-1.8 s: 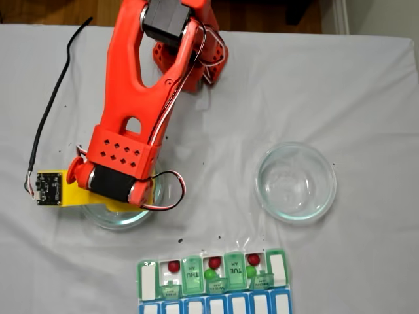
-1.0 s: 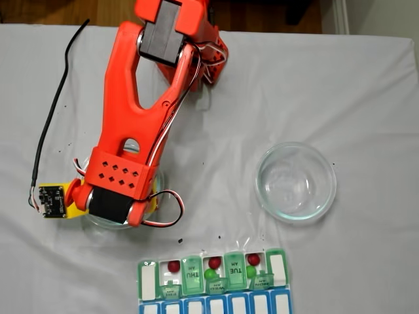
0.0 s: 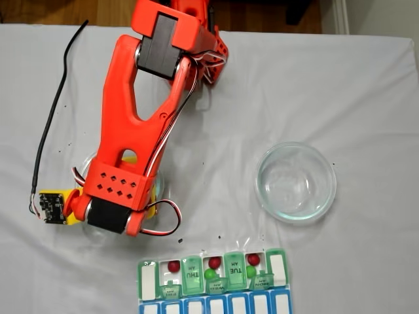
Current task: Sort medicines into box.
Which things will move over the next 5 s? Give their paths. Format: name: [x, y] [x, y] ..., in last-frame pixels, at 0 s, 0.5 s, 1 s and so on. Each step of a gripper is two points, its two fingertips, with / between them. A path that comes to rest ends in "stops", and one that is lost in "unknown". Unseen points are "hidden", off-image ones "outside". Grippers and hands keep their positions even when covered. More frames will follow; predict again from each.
green FRI lid: [170, 292] [170, 292] [170, 292] [170, 292] [170, 292] [170, 295] [171, 302] [171, 298] [170, 292] stops
gripper: [153, 162]/[154, 169] [134, 178]/[134, 186] [172, 227]/[174, 235] [172, 254]/[174, 261] [172, 259]/[174, 266] [171, 274]/[173, 281] [169, 285]/[173, 298] [172, 283]/[175, 291] [222, 278]/[222, 278] [265, 291]/[265, 291] [258, 279]/[258, 279]

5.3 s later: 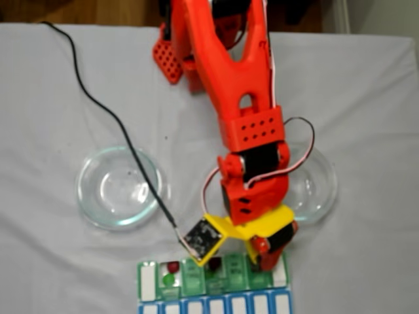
green WED lid: [217, 286] [217, 286] [217, 286] [217, 286] [217, 286] [217, 286] [217, 286] [216, 284] [215, 278] [214, 274] [213, 273]
gripper: [264, 261]/[264, 261] [256, 264]/[256, 264] [248, 247]/[248, 247] [249, 238]/[249, 238] [248, 239]/[248, 239] [231, 258]/[231, 258] [209, 282]/[209, 282] [223, 303]/[223, 303] [217, 283]/[217, 283] [212, 259]/[212, 259] [213, 265]/[213, 265]

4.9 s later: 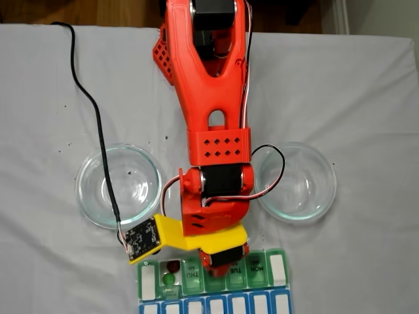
green FRI lid: [170, 292] [170, 292] [170, 292] [170, 286] [170, 279] stops
gripper: [212, 260]/[212, 260] [195, 301]/[195, 301] [162, 305]/[162, 305] [169, 294]/[169, 294] [173, 285]/[173, 285] [175, 278]/[175, 278] [176, 264]/[176, 264] [176, 252]/[176, 252] [170, 237]/[170, 237] [169, 235]/[169, 235] [196, 220]/[196, 220]

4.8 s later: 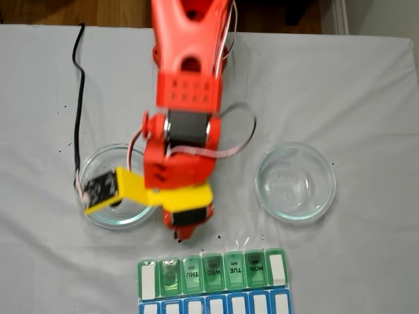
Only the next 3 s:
gripper: [180, 235]/[180, 235] [210, 184]/[210, 184] [202, 139]/[202, 139] [196, 136]/[197, 139] [196, 135]/[196, 136] stops

